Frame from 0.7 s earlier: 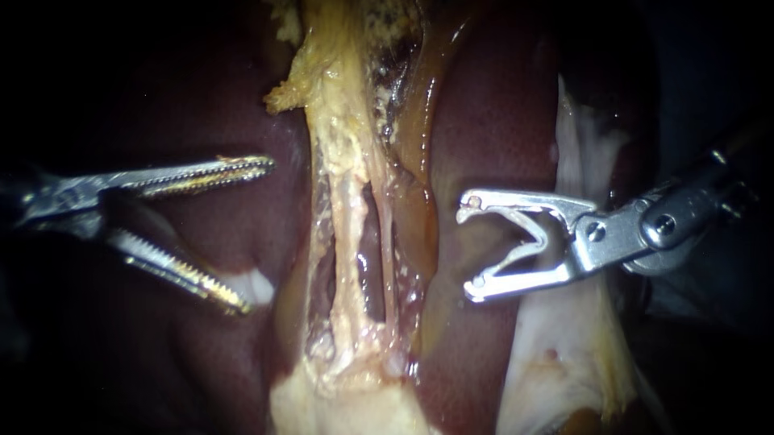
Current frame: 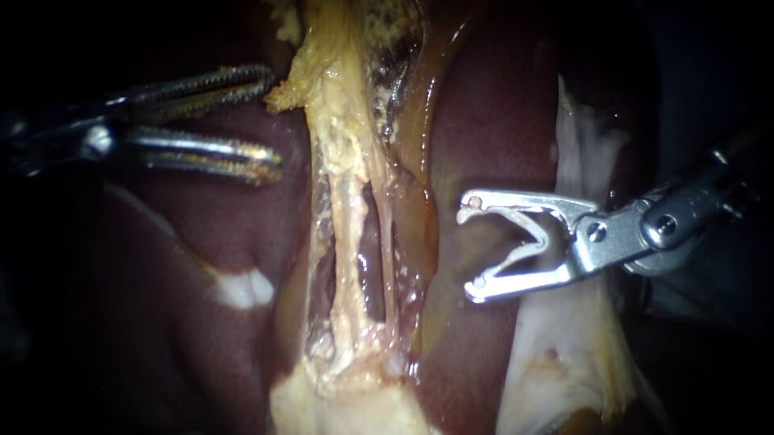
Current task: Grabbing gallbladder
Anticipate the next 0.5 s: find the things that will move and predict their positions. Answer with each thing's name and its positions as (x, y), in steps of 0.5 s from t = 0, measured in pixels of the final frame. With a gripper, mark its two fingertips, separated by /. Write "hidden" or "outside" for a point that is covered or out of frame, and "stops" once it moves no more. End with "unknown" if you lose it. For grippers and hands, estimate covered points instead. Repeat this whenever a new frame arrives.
left gripper: (271, 75)/(278, 169) (313, 45)/(322, 118)

